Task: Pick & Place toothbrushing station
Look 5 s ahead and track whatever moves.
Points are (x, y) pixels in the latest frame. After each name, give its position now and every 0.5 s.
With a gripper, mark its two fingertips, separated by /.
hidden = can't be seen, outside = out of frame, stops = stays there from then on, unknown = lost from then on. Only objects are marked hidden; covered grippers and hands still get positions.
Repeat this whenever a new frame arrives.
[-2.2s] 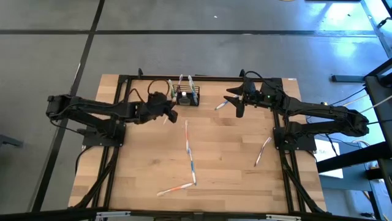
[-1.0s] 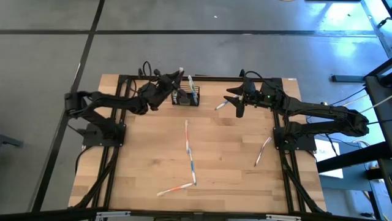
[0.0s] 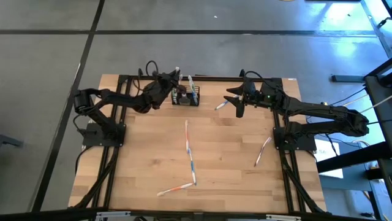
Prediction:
robot's left gripper: (178, 70)/(179, 70) (175, 72)/(177, 72) (177, 75)/(178, 76) (178, 79)/(179, 79) (177, 80)/(179, 81) (177, 80)/(181, 82) (176, 80)/(183, 84) (176, 80)/(183, 84) (177, 84)/(184, 89) (178, 105)/(184, 111) (177, 111)/(183, 118)
robot's right gripper: (224, 97)/(226, 90) (224, 97)/(226, 90) (224, 97)/(226, 90) (224, 97)/(226, 90) (224, 97)/(226, 90) (224, 97)/(226, 90) (224, 97)/(226, 90) (224, 97)/(226, 90) (224, 98)/(227, 92) (227, 107)/(230, 102) (232, 125)/(235, 122)

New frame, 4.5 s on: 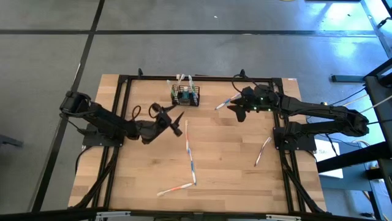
dark red and white toothbrush: (262, 152) (262, 152) (262, 152) (262, 152) (262, 152) (262, 152) (262, 152) (262, 152) (262, 152) (257, 148) (245, 138)
robot's left gripper: (178, 105)/(184, 111) (177, 111)/(183, 118) (175, 112)/(180, 119) stops
robot's right gripper: (227, 107)/(230, 102) (232, 125)/(235, 122) (234, 140)/(236, 137) (241, 137)/(245, 134) (253, 138)/(259, 136) (256, 145)/(263, 144) (259, 150)/(266, 149) (258, 151)/(265, 150) (260, 150)/(262, 149) (260, 148)/(261, 148) (245, 139)/(246, 138)

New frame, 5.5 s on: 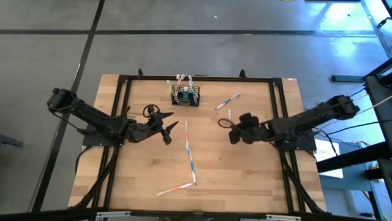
dark red and white toothbrush: (231, 125) (221, 110) (212, 100) (203, 89) (197, 82) (196, 83) (194, 87) (194, 89) stops
robot's right gripper: (232, 127)/(232, 126) (221, 111)/(221, 110) (210, 101)/(210, 101) (201, 89)/(202, 88) (197, 78)/(197, 78) (194, 81)/(195, 80) (192, 85)/(193, 85) (193, 88)/(194, 88) (192, 93)/(192, 93) stops

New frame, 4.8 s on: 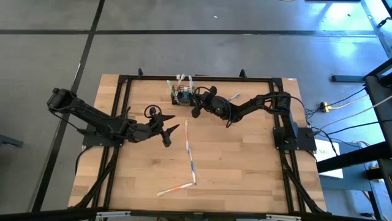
robot's left gripper: (175, 116)/(179, 124) (175, 116)/(179, 124) (175, 116)/(179, 124) (175, 116)/(179, 124) (175, 116)/(179, 124) (175, 117)/(179, 124) (176, 118)/(179, 126) (175, 125)/(178, 133) (169, 128)/(172, 135) (165, 124)/(169, 130) (165, 124)/(169, 130)
robot's right gripper: (191, 96)/(192, 95) (191, 96)/(193, 94) (190, 98)/(193, 95) (190, 98)/(193, 94) (190, 98)/(193, 95) (196, 97)/(199, 94) (213, 105)/(216, 101) (211, 127)/(213, 124) (202, 138)/(203, 134) (196, 143)/(198, 139) (198, 157)/(199, 153)

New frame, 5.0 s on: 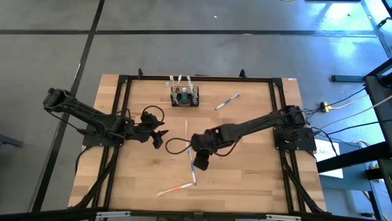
blue and white toothbrush: (192, 166) (192, 166) (192, 166) (193, 163) (196, 159) (203, 154) hidden hidden (228, 124) (219, 111) (215, 94)
robot's right gripper: (198, 157)/(199, 153) (192, 157)/(195, 152) (189, 155)/(192, 149) (188, 152)/(192, 146) (191, 148)/(193, 145) (193, 147)/(194, 146) (196, 143)/(197, 143) (206, 125)/(207, 124) (220, 114)/(220, 114) (213, 100)/(213, 99) (214, 82)/(214, 82)

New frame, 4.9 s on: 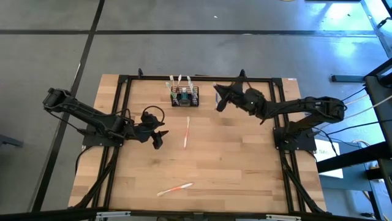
blue and white toothbrush: (216, 97) (210, 84) (201, 75) (199, 79) (196, 84) (195, 87) stops
robot's right gripper: (214, 86)/(215, 85) (211, 72)/(212, 71) (203, 63)/(203, 63) (198, 67)/(198, 67) (194, 73)/(195, 72) (193, 76)/(193, 75) (192, 79)/(193, 78) (192, 79)/(193, 78) (191, 80)/(193, 77) (190, 81)/(194, 76) (192, 79)/(196, 74)

